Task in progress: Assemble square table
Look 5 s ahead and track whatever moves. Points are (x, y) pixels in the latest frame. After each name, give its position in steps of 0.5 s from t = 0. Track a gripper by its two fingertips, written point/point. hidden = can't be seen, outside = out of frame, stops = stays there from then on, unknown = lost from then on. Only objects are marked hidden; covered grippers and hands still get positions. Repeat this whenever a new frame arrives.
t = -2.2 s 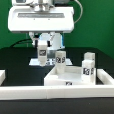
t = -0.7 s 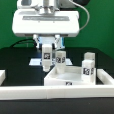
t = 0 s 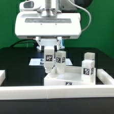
white table leg: (49, 59) (52, 63) (52, 62) (53, 64) (53, 66) (53, 67) (52, 67) stops
gripper: (44, 52)/(53, 52) (47, 56)/(56, 56) (47, 55)/(56, 55) (49, 57)/(58, 57) (48, 59)/(57, 59) (48, 60)/(58, 61) (45, 61)/(62, 62) (42, 61)/(63, 62) (37, 57)/(58, 57) (45, 59)/(66, 56) (40, 62)/(61, 59)

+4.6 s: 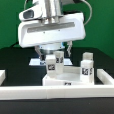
white table leg: (51, 67) (51, 67) (51, 67) (50, 67) (50, 66) (52, 67) (61, 67) (65, 68) stops
white square tabletop with legs: (70, 76) (70, 76) (70, 76) (70, 76) (69, 76) (73, 75) (82, 74) (84, 76) stops
gripper: (44, 60)/(65, 57) (40, 62)/(61, 59) (39, 62)/(60, 60) (40, 64)/(58, 62) (44, 64)/(53, 62) (45, 63)/(54, 63) (56, 63)/(63, 63) (62, 63)/(66, 64) (55, 64)/(70, 64) (54, 65)/(74, 63) (54, 65)/(75, 63)

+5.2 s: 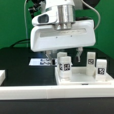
gripper: (54, 65)/(75, 62) (57, 65)/(73, 63) (60, 64)/(69, 63) (61, 64)/(69, 64) (63, 64)/(68, 64) (64, 63)/(70, 65) (59, 64)/(76, 64) (57, 65)/(78, 64) (55, 65)/(75, 63) (57, 65)/(72, 63) (60, 65)/(69, 64)

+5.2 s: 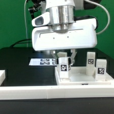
gripper: (60, 64)/(69, 64) (63, 64)/(68, 65) (64, 64)/(68, 65) (58, 64)/(74, 65) (57, 65)/(78, 64) (56, 66)/(77, 64) (56, 66)/(75, 64) (61, 65)/(70, 64) (61, 65)/(70, 65) (64, 64)/(69, 65) (63, 64)/(70, 66)

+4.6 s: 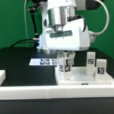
gripper: (64, 64)/(69, 65) (61, 64)/(72, 66) (56, 65)/(75, 66) (55, 65)/(75, 64) (55, 65)/(75, 64) (59, 65)/(71, 64) (60, 65)/(70, 64) (63, 64)/(70, 65) (66, 64)/(70, 66) (61, 64)/(74, 66) (57, 64)/(77, 65)

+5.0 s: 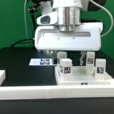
gripper: (57, 64)/(77, 65) (56, 65)/(76, 64) (57, 65)/(74, 64) (61, 65)/(70, 64) (63, 64)/(71, 65) (65, 64)/(70, 66) (65, 64)/(69, 66) (59, 64)/(74, 67) (55, 65)/(75, 66) (56, 66)/(77, 65) (56, 66)/(75, 65)

